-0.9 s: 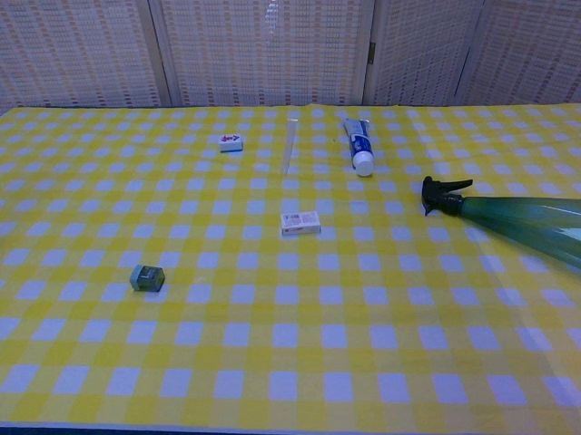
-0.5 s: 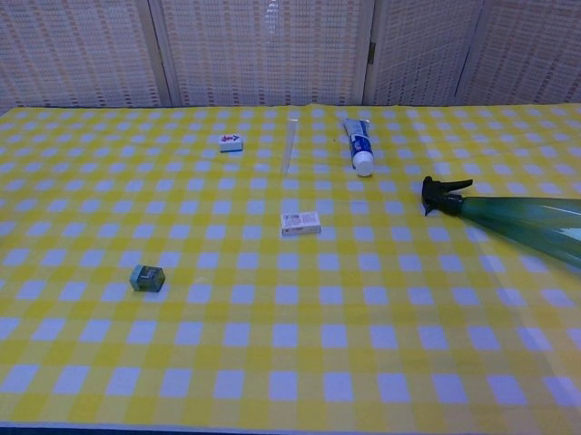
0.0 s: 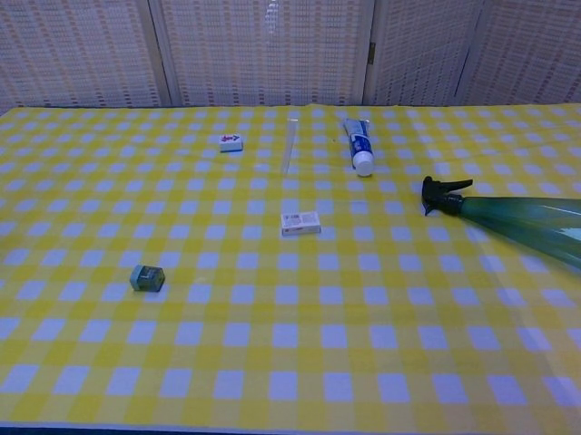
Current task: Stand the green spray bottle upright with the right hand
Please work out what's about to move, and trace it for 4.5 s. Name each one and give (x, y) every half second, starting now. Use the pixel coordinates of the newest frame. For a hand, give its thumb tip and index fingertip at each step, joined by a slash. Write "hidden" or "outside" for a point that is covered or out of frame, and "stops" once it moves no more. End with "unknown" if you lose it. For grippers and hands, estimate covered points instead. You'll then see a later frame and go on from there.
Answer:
green spray bottle: (537, 223) (537, 223) (536, 215) (533, 180) (532, 121) (506, 160) (519, 173) (546, 189) (556, 200) (559, 205)
right hand: outside (544, 227)/(514, 164) (522, 234)/(496, 177) (511, 192)/(497, 143) (513, 112)/(519, 55) (497, 152)/(488, 116) (520, 173)/(502, 134) (558, 197)/(532, 144) outside outside

